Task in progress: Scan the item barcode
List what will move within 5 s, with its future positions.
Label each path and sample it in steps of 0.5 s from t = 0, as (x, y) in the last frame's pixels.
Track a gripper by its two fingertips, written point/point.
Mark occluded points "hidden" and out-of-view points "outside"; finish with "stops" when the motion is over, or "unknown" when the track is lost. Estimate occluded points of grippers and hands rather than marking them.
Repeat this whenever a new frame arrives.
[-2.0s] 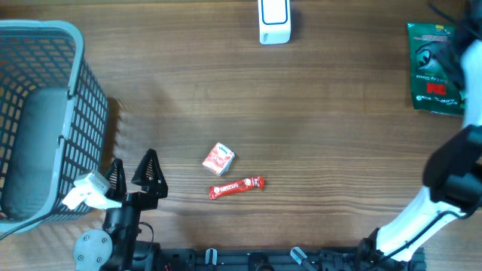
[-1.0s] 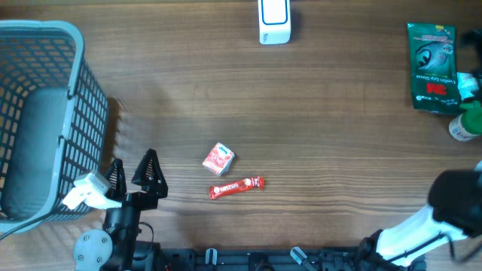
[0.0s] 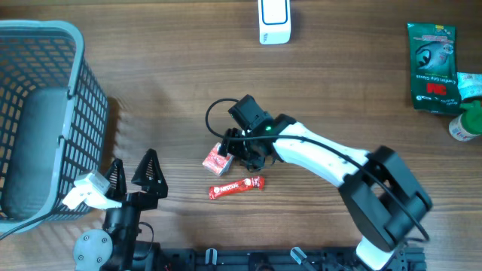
small pink tissue pack: (218, 159) (219, 160) (256, 168) (254, 158) (267, 104) (291, 53) hidden hidden hidden (430, 102) (440, 108)
robot's right gripper: (220, 153)/(240, 162) (226, 156)/(227, 156) (259, 160)/(259, 160) (262, 166)/(262, 165) (274, 101)/(274, 99) (304, 35)/(306, 34) outside outside (430, 35)/(432, 34) (434, 64)/(472, 83) (303, 108)/(337, 99)

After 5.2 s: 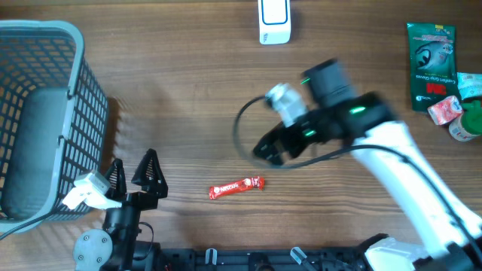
red Nescafe stick sachet: (236, 187) (236, 186) (244, 158) (251, 140) (257, 138) (257, 141) (256, 143) (256, 143) (256, 143) (250, 150) (244, 157)
robot's right gripper: (254, 155)/(277, 133) (238, 184)/(252, 158) (248, 147)/(260, 137) (258, 120)/(258, 120) (266, 128)/(266, 128) (263, 133)/(289, 132) (252, 123)/(286, 111) (238, 161)/(256, 133) (247, 161)/(263, 136) (251, 151)/(251, 151) (239, 155)/(239, 155)

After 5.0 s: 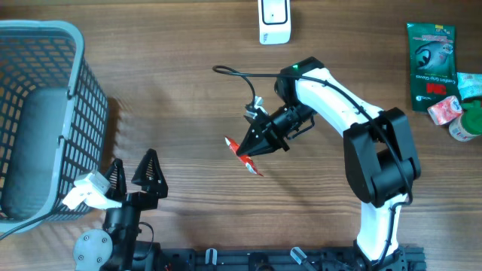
red Nescafe stick sachet: (244, 157) (246, 156) (276, 149) (295, 94) (281, 20) (307, 25) (413, 61) (408, 62) (403, 64) stops
robot's right gripper: (239, 155)/(239, 155) (234, 149)/(234, 150) (294, 149)/(294, 149) (308, 85)/(308, 86) outside (312, 15)/(313, 15) (419, 50)/(424, 51) outside (480, 148)/outside (386, 162)/(463, 136) (348, 142)/(396, 125)

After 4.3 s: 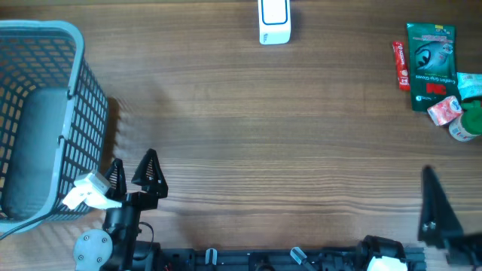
robot's left gripper: (120, 159)/(152, 150) (120, 159)/(152, 150) (120, 159)/(152, 150) (120, 159)/(152, 150) (118, 160)/(150, 150) (110, 143)/(143, 132) (122, 146)/(162, 141) (122, 146)/(163, 141) (122, 146)/(163, 141) (117, 147)/(157, 141) (119, 146)/(158, 141)
robot's right gripper: (425, 163)/outside (358, 148)/(415, 127) (341, 140)/(382, 129) (340, 141)/(380, 135) stops

